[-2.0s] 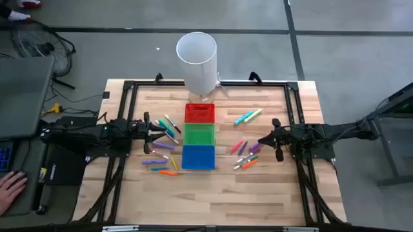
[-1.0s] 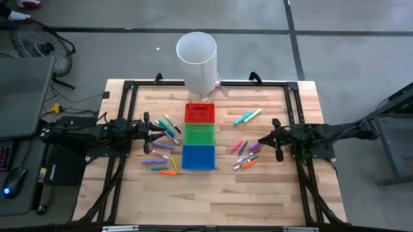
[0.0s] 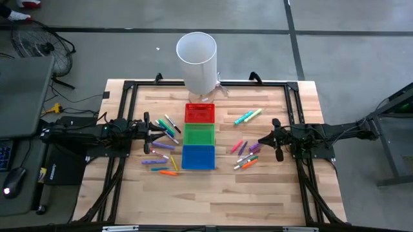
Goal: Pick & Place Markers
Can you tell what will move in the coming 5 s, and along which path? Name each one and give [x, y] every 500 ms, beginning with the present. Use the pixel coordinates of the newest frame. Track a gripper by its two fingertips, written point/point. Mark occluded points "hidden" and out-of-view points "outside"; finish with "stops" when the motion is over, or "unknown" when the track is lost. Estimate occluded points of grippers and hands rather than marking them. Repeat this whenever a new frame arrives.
robot's right gripper: [258, 142]/[258, 142] [258, 142]/[258, 142] [258, 142]/[258, 142] [258, 142]/[258, 142] [258, 142]/[258, 142] [258, 142]/[258, 142] [258, 142]/[258, 142] [255, 142]/[255, 142] [247, 139]/[247, 139] [246, 138]/[246, 138] [254, 139]/[254, 139]

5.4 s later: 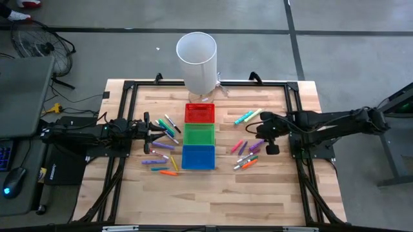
thick purple marker: [256, 145] [256, 145] [256, 145] [256, 145] [256, 145] [256, 145] hidden [248, 133] [235, 122] hidden hidden
robot's right gripper: [255, 138]/[255, 138] [262, 142]/[261, 138] [267, 143]/[264, 137] [265, 146]/[262, 140] [261, 145]/[258, 140] [259, 144]/[258, 142] [258, 143]/[257, 142] [253, 137]/[253, 135] [234, 126]/[234, 124] [211, 121]/[211, 119] [203, 118]/[203, 116]

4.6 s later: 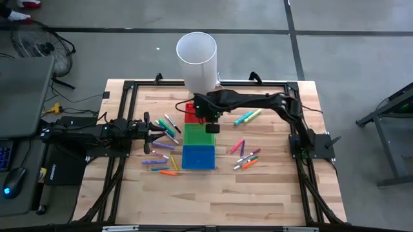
pale green marker: [252, 115] [252, 115] [252, 115] [252, 115] [252, 115] [252, 115] hidden hidden [253, 117] [255, 118] [262, 124]
robot's right gripper: [208, 118]/[208, 116] [203, 118]/[203, 116] [203, 119]/[203, 115] [204, 120]/[204, 116] [220, 134]/[218, 130] [228, 138]/[225, 135] [239, 135]/[237, 131] [240, 124]/[238, 120] [239, 122]/[237, 119] [240, 124]/[239, 121] [237, 123]/[236, 121]

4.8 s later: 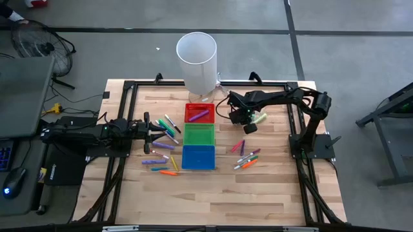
light blue marker: hidden hidden [237, 115] hidden hidden hidden hidden hidden hidden [201, 118] [201, 118]
pale green marker: [259, 120] [266, 129] [273, 138] [278, 144] [280, 147] [282, 150] stops
robot's right gripper: [239, 123]/[238, 122] [236, 123]/[236, 122] [235, 121]/[235, 119] [222, 117]/[222, 116] [206, 115]/[206, 114] [195, 116]/[196, 115] [196, 117]/[196, 114] [197, 119]/[197, 114] [212, 127]/[212, 123] [219, 134]/[218, 130] [228, 149]/[227, 145]

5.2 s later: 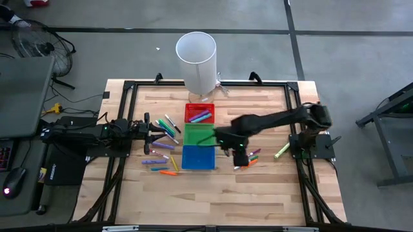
pale green marker: [282, 150] [283, 151] [282, 151] [282, 151] [282, 151] [282, 151] [282, 150] [281, 149] [274, 145] hidden hidden
robot's right gripper: [238, 155]/[237, 151] [258, 154]/[263, 152] [267, 151]/[272, 152] [279, 152]/[284, 154] [280, 150]/[284, 152] [277, 151]/[281, 154] [277, 149]/[281, 151] [278, 149]/[279, 150] [272, 145]/[273, 146] [259, 141]/[261, 141] [237, 126]/[238, 125]

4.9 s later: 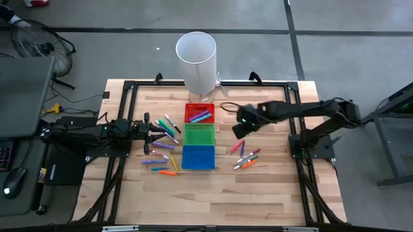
robot's right gripper: [243, 129]/[244, 128] [214, 120]/[214, 119] [205, 114]/[205, 112] [206, 116]/[206, 114] [207, 116]/[207, 111] [209, 122]/[209, 117] [217, 132]/[216, 126] [236, 141]/[235, 136] [237, 149]/[234, 144] [238, 149]/[235, 145] [236, 151]/[233, 147]

